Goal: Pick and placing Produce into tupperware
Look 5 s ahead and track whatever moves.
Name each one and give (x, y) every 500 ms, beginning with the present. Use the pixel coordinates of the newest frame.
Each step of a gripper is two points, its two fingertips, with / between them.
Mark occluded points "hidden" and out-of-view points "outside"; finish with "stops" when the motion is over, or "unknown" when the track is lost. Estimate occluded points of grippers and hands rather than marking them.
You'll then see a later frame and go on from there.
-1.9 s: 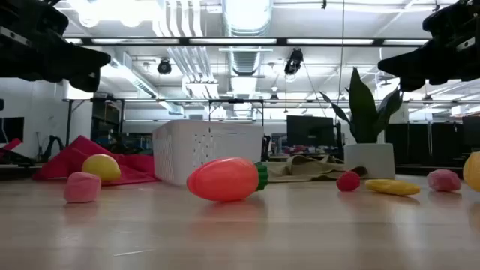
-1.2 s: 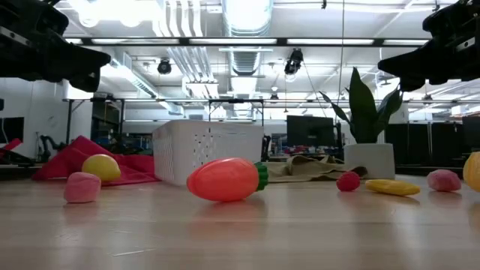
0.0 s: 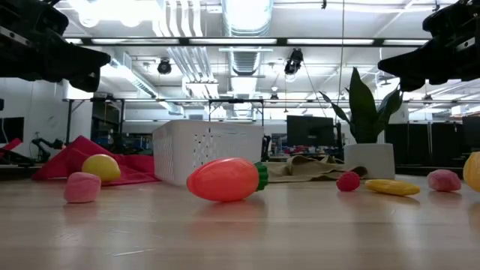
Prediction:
robot's left gripper: (106, 62)/(106, 62) (106, 62)/(106, 62) (106, 62)/(106, 62) (107, 62)/(107, 62) (116, 45)/(116, 45) (117, 25)/(117, 24) (113, 13)/(113, 10) stops
robot's right gripper: (377, 67)/(377, 67) (377, 67)/(377, 67) (377, 67)/(377, 67) (377, 66)/(377, 66) (378, 25)/(378, 25) (342, 10)/(339, 24) (359, 55)/(367, 64) (410, 108)/(429, 110) (415, 154)/(440, 153) (429, 184)/(453, 178) (436, 189)/(455, 184)

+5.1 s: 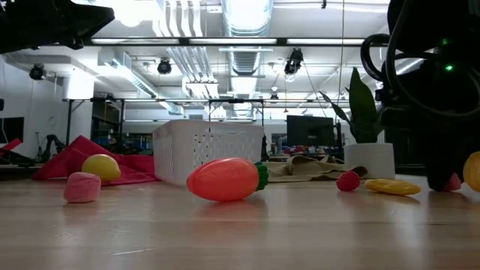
pink round toy fruit: (444, 181) (411, 158) (331, 114) (253, 89) (243, 116) hidden hidden hidden hidden hidden hidden
robot's right gripper: (438, 189)/(454, 184) (435, 181)/(438, 180) (296, 101)/(299, 102) (249, 93)/(251, 94) (241, 119)/(243, 120) (240, 119)/(249, 121) (278, 80)/(287, 86) (338, 117)/(338, 118) (345, 172)/(343, 165) (346, 185)/(343, 180) (346, 189)/(344, 185)

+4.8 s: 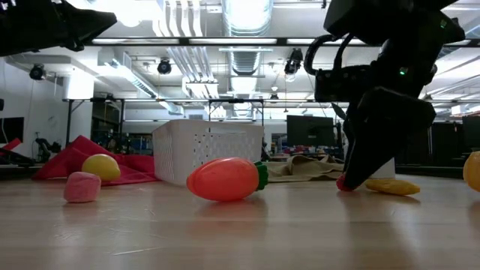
red toy berry: (348, 181) (347, 181) (334, 169) (289, 126) (243, 92) (237, 120) hidden hidden hidden hidden hidden
robot's right gripper: (347, 188)/(345, 184) (346, 189)/(345, 186) (346, 186)/(345, 185) (280, 118)/(281, 120) (241, 95)/(244, 97) (236, 123)/(239, 124) (243, 131)/(247, 132) (256, 102)/(262, 106) (318, 104)/(325, 107) (357, 138)/(375, 140) (368, 174)/(388, 173)

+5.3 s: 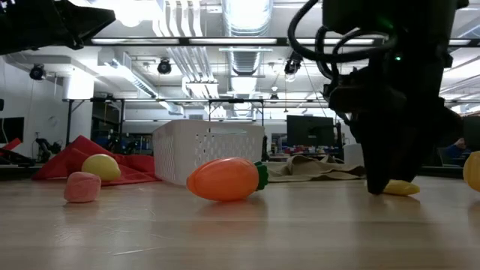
yellow toy corn: (392, 187) (392, 187) (371, 175) (316, 147) (262, 119) (238, 118) hidden hidden hidden hidden hidden
robot's right gripper: (377, 196)/(397, 193) (381, 198)/(392, 196) (386, 194)/(387, 194) (370, 188)/(370, 188) (252, 115)/(252, 115) (234, 121)/(234, 121) (232, 127)/(236, 128) (252, 105)/(258, 110) outside/(386, 8) outside outside

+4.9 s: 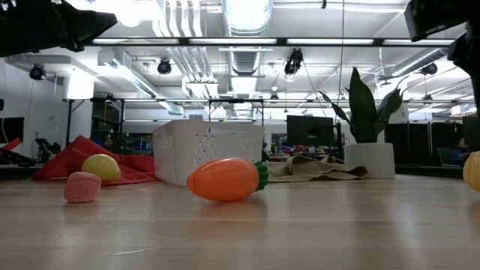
yellow toy pineapple: (475, 172) (475, 172) (475, 172) (475, 171) (447, 152) (328, 98) (257, 95) (244, 100) hidden hidden hidden
robot's right gripper: outside outside outside outside outside/(466, 171) (294, 96)/(306, 101) (238, 93)/(251, 95) (225, 103)/(238, 103) (218, 105)/(233, 105) (216, 105)/(235, 106) (214, 66)/(232, 71)

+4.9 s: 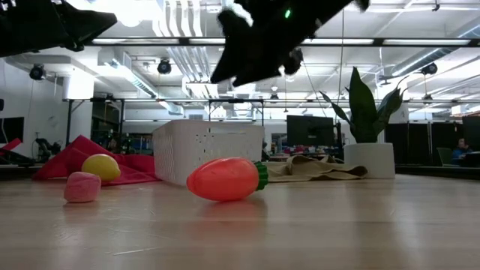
robot's right gripper: (214, 81)/(233, 84) (216, 27)/(233, 45) (216, 19)/(232, 41) (216, 18)/(232, 42) (216, 19)/(232, 41) (218, 22)/(231, 39) (231, 2)/(224, 36) (259, 50)/(228, 66) (232, 133)/(203, 129) (245, 189)/(215, 175) (240, 194)/(210, 181)

